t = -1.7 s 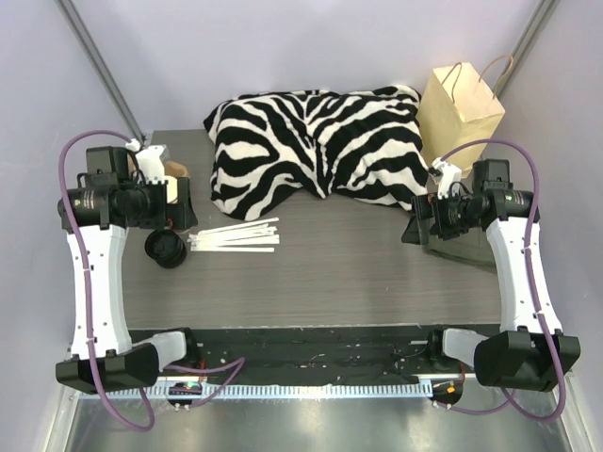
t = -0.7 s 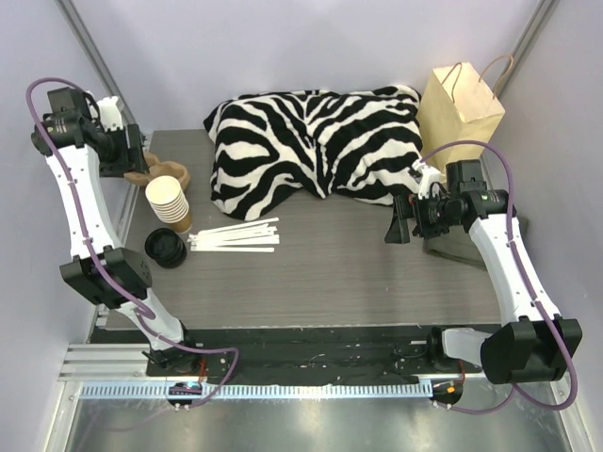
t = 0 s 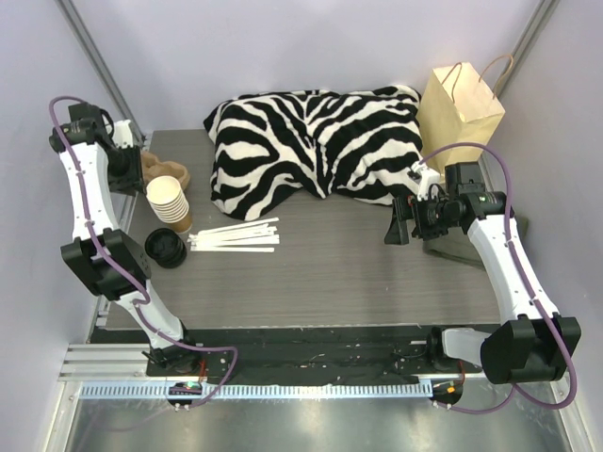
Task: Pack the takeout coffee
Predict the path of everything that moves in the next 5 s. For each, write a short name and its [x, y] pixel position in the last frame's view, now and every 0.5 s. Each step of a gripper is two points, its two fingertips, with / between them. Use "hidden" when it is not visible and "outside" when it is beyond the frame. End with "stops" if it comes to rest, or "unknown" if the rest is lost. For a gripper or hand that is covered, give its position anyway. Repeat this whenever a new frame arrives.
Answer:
single paper cup: [166, 195] [168, 194] [169, 192] [171, 191] [174, 191] [178, 190] [182, 189] [183, 190] [178, 185] [185, 170] [227, 170]
stack of paper cups: [170, 204] [171, 203] [172, 202] [174, 201] [176, 200] [179, 200] [181, 200] [183, 200] [180, 201] [173, 202] [167, 205]
robot's left gripper: [136, 194]/[146, 192] [142, 202]/[153, 200] [145, 198]/[155, 196] [149, 193]/[158, 191] [155, 192]/[156, 191] [148, 172]/[148, 172] [166, 181]/[166, 180] [170, 184]/[171, 184] [160, 178]/[160, 178] [151, 156]/[151, 156] [200, 155]/[200, 155]
robot's right gripper: [386, 240]/[412, 235] [386, 241]/[412, 235] [385, 241]/[411, 236] [385, 242]/[411, 236] [384, 242]/[410, 236] [384, 242]/[410, 236] [381, 240]/[405, 235] [299, 188]/[317, 184] [234, 185]/[251, 186] [237, 179]/[254, 177] [269, 161]/[288, 153]

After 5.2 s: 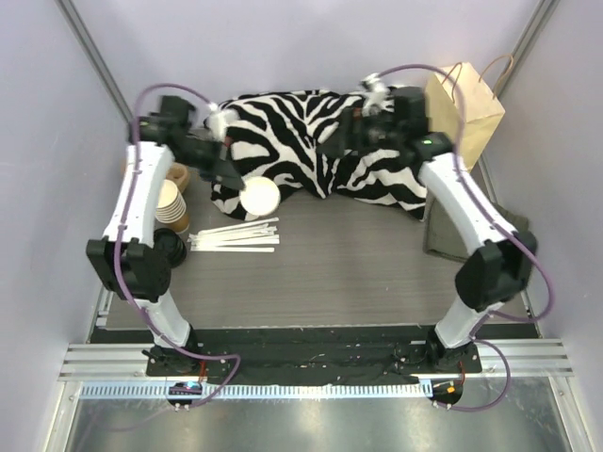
single paper cup: [259, 198] [310, 263] [321, 264] stops
robot's left gripper: [243, 186]/[243, 186] [303, 248]/[303, 248] [311, 249]/[311, 249] [301, 244]/[315, 247] [161, 177]/[186, 178] [136, 221]/[158, 225] [165, 258]/[176, 260] [164, 255]/[173, 258] [166, 249]/[176, 252] stops
robot's right gripper: [315, 151]/[336, 146] [360, 205]/[385, 200] [362, 205]/[387, 200] [362, 204]/[386, 199] [361, 204]/[386, 198] [360, 205]/[384, 198] [356, 205]/[378, 199] stops

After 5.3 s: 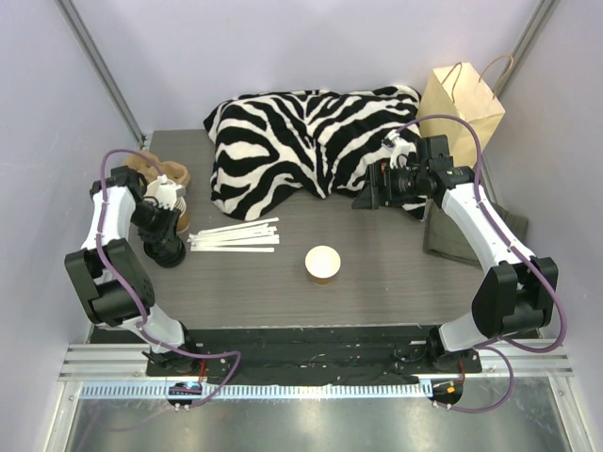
black cup lid: [162, 246] [162, 247] [161, 247] [159, 246] [157, 244] [158, 244] [159, 245] [160, 245] [160, 245] [159, 243] [154, 234]
robot's left gripper: [170, 248]/[177, 250] [171, 249]/[177, 250] [175, 251]/[175, 251] [169, 242]/[169, 242] [172, 248]/[172, 248] [173, 243]/[173, 243] [172, 243]/[173, 243] [172, 243]/[172, 243] [172, 244]/[173, 244] [173, 245]/[173, 245] [169, 236]/[169, 236]
robot's right gripper: [353, 206]/[375, 202] [353, 206]/[375, 202] [353, 206]/[375, 202] [353, 206]/[375, 202] [334, 206]/[354, 201] [242, 211]/[261, 210] [196, 237]/[196, 237] [175, 241]/[175, 241] [176, 243]/[176, 243] [179, 248]/[179, 248] [174, 244]/[174, 244]

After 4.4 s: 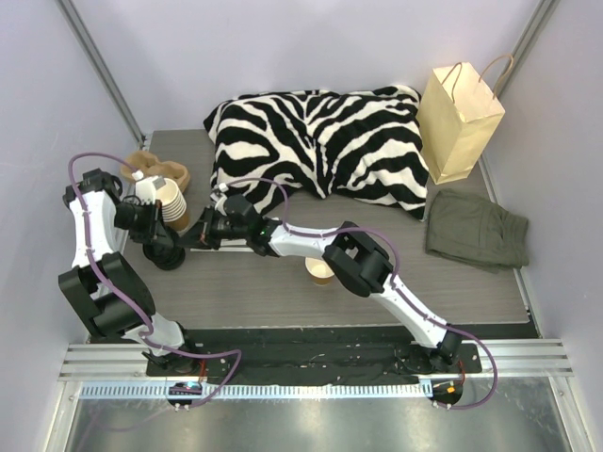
black cup lid: [160, 245] [155, 236] [149, 226] hidden hidden hidden hidden [308, 197] [309, 230] [306, 235] [306, 234]
robot's left gripper: [172, 244]/[173, 244] [170, 238]/[170, 238] [164, 226]/[164, 226] [206, 238]/[207, 238] [251, 242]/[251, 242] [272, 240]/[272, 240] [265, 223]/[276, 250] [234, 205]/[257, 215] [270, 220]/[275, 199] [275, 234]/[278, 212] [286, 241]/[289, 226]
robot's right gripper: [178, 246]/[178, 246] [177, 246]/[177, 246] [172, 243]/[173, 244] [243, 189]/[256, 195] [279, 216]/[290, 217] [265, 222]/[275, 221] [280, 215]/[283, 214] [310, 195]/[314, 188] [311, 233]/[312, 226] [307, 228]/[308, 225] [304, 235]/[306, 232]

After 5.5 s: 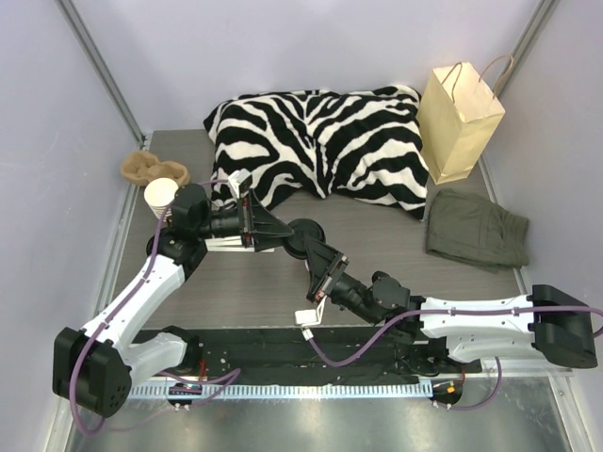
black cup lid: [304, 238] [306, 240] [303, 243] [297, 252] [298, 272] [301, 270] [309, 265] [316, 264] [322, 262] stops
robot's left gripper: [291, 239]/[292, 230] [293, 237]/[293, 232] [291, 240]/[291, 236] [286, 246]/[288, 245] [289, 264]/[291, 265] [293, 263]/[294, 265] [303, 257]/[304, 258] [301, 247]/[304, 248] [294, 224]/[304, 237] [303, 233]/[309, 242] [314, 237]/[319, 246]
robot's right gripper: [302, 240]/[303, 237] [305, 243]/[306, 239] [324, 263]/[327, 242] [328, 265]/[346, 224] [315, 274]/[327, 254] [312, 263]/[323, 254] [314, 266]/[319, 260] [319, 261]/[321, 259] [327, 260]/[328, 262] stops

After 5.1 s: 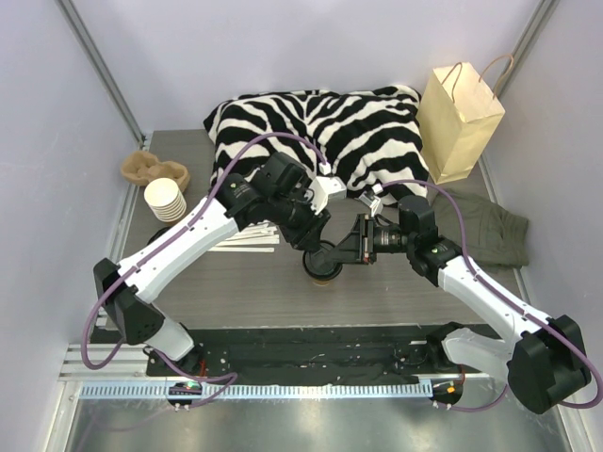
robot's right gripper: [327, 257]/[329, 259] [328, 257]/[330, 259] [335, 246]/[344, 253] [353, 242]/[359, 248] [354, 249]/[355, 250] [348, 253]/[349, 253] [348, 251]/[348, 252] [344, 252]/[344, 252] [337, 253]/[337, 253] [333, 257]/[333, 257] [333, 257]/[333, 258]

